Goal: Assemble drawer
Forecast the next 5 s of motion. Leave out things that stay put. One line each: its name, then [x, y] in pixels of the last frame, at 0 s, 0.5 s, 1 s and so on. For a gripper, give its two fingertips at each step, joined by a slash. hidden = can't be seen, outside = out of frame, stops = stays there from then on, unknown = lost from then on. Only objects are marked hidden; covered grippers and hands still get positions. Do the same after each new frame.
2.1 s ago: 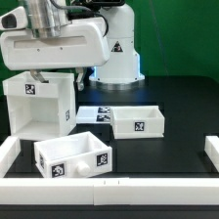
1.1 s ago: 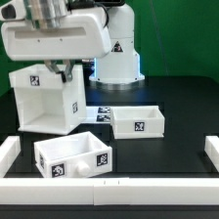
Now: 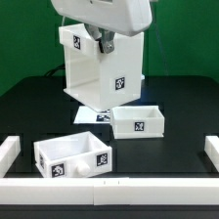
white drawer housing box: [102, 66] [128, 79] [178, 101] [183, 112] [195, 129] [197, 131] [198, 134] [199, 136] [200, 138] [202, 138] [198, 139]
gripper: [104, 51]/[105, 51] [123, 62]/[124, 63] [165, 83]/[165, 84] [169, 98]/[169, 99] [188, 117]/[188, 118] [192, 118]/[192, 119] [189, 121]/[190, 122] [187, 121]/[188, 122] [192, 122]/[192, 124] [197, 120]/[197, 121] [195, 117]/[199, 125]

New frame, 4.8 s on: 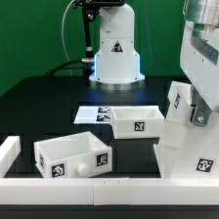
white drawer housing box: [202, 138] [192, 141] stops
gripper: [197, 120]/[197, 121] [192, 112]/[203, 131] [194, 96]/[207, 111] [188, 84]/[202, 96] [134, 82]/[157, 90] [141, 89]/[164, 97] [92, 100]/[109, 106] [92, 101]/[109, 108] [85, 118]/[73, 123] [94, 121]/[69, 126] [72, 144]/[29, 144]

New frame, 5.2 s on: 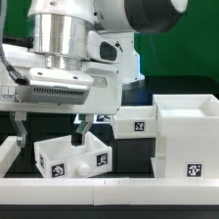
white drawer with round knob: [73, 156] [73, 156] [73, 156] [73, 156] [73, 156] [73, 156] [73, 156] [74, 156] [72, 154] [70, 154] [69, 153]
gripper: [72, 144]/[30, 145] [42, 148]/[3, 142] [50, 153]/[12, 150] [64, 152]/[27, 160] [68, 158]/[31, 166] [70, 156]/[34, 168] [69, 156]/[33, 168] [56, 160]/[48, 163] [50, 161]/[48, 161] [47, 160]/[45, 161] [50, 161]/[48, 162]

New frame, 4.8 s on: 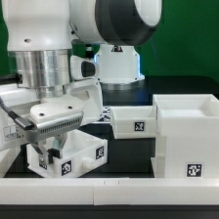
white drawer with round knob: [67, 154] [72, 153] [76, 153] [64, 153] [47, 153] [34, 139] [36, 137] [43, 132] [51, 127] [47, 128] [54, 133]
gripper: [51, 161]/[50, 162] [56, 159]/[55, 159] [71, 158]/[69, 159] [62, 156]/[61, 157] [60, 157]/[60, 158] [51, 138]/[51, 139] [64, 138]/[65, 138] [74, 126]/[77, 126] [84, 122]/[86, 122] [76, 119]/[78, 120] [72, 119]/[74, 119]

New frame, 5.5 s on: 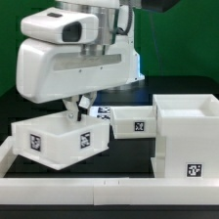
white drawer with round knob: [61, 139] [67, 143] [80, 142] [95, 143] [99, 145] [112, 147] [122, 150] [130, 154] [134, 156] [135, 154] [136, 153]
gripper: [74, 119]/[76, 119] [73, 121]/[74, 121] [79, 117]/[79, 117] [88, 122]/[88, 121] [93, 124]/[93, 123] [104, 126]/[104, 126] [114, 130]/[114, 129] [121, 135]/[121, 134] [126, 137]/[126, 136] stops

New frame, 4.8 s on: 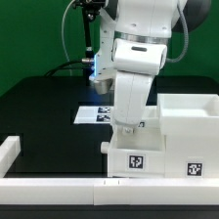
white drawer with round knob: [136, 152] [137, 155] [139, 156] [141, 157] [142, 159] [142, 158] [141, 156] [142, 156] [142, 154] [141, 155] [140, 156]
gripper: [128, 132]/[128, 132] [126, 136]/[126, 136] [127, 137]/[127, 136] [130, 137]/[130, 137] [135, 139]/[135, 138] [133, 139]/[133, 138] [127, 137]/[127, 136] [132, 137]/[132, 136] [130, 136]/[130, 135] [128, 134]/[128, 134] [124, 137]/[124, 136]

